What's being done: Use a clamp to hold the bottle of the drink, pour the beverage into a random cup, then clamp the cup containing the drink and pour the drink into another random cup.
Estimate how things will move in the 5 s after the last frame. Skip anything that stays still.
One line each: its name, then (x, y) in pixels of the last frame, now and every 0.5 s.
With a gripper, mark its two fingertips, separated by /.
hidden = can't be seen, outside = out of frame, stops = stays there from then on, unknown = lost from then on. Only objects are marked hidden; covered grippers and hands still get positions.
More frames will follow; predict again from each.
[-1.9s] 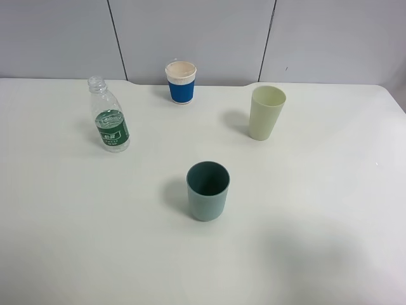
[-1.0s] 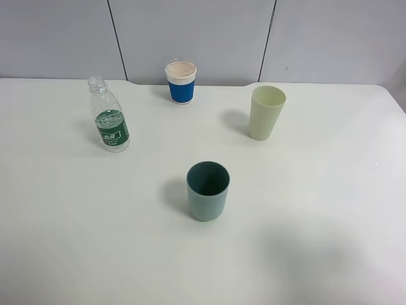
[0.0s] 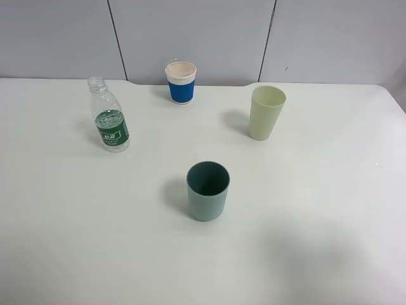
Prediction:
black robot gripper: outside outside outside outside (392, 128)/(393, 121) (361, 134)/(362, 127) (311, 143)/(312, 138) (296, 147)/(298, 142) (281, 152)/(283, 147) (269, 143)/(271, 139) (263, 129)/(278, 121)

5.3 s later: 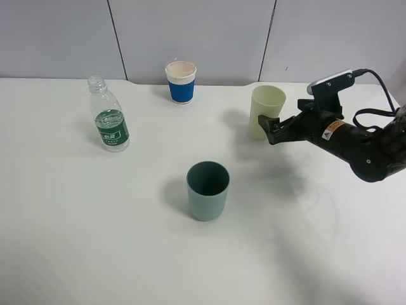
pale green plastic cup: (266, 112) (266, 112) (266, 111) (266, 111) (266, 111) (266, 110) (257, 109) (244, 109) (224, 94) (216, 87) (210, 89)
black robot gripper: (259, 119)/(298, 104) (256, 126)/(293, 108) (251, 117)/(287, 100) (246, 116)/(280, 101) (241, 116)/(274, 101) (241, 115)/(269, 104) (235, 115)/(260, 104) (225, 117)/(249, 104) (205, 107)/(230, 90) (198, 105)/(219, 84) (195, 109)/(207, 82)

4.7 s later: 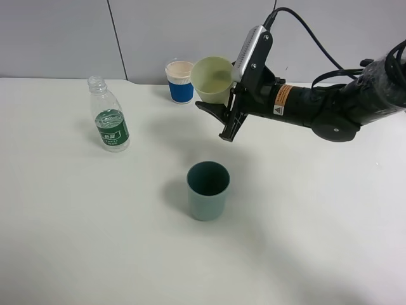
pale green plastic cup: (213, 84) (207, 92) (202, 101) (198, 109) (198, 117) (199, 123) (199, 122) (199, 120) (198, 118) (196, 116) (194, 115)
black robot gripper: (196, 104)/(214, 81) (195, 112)/(203, 82) (194, 120)/(191, 82) (194, 126)/(184, 85) (197, 128)/(181, 91) (198, 129)/(179, 95) (198, 127)/(178, 96) (199, 124)/(178, 97) (200, 118)/(176, 98) (201, 113)/(173, 100) (202, 108)/(170, 102)

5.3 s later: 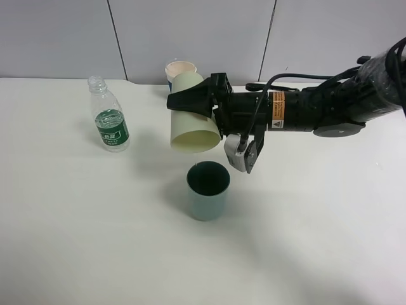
pale green plastic cup: (193, 114) (197, 99) (215, 86) (225, 88) (223, 115) (222, 119) stops
black robot gripper: (203, 105)/(168, 103) (198, 104)/(180, 78) (201, 92)/(213, 76) (202, 96)/(230, 83) (204, 123)/(229, 109) (204, 127)/(229, 112) (202, 128)/(232, 112) (206, 121)/(238, 103) (225, 95)/(264, 78) (269, 56)/(323, 35) (383, 22)/(405, 11)

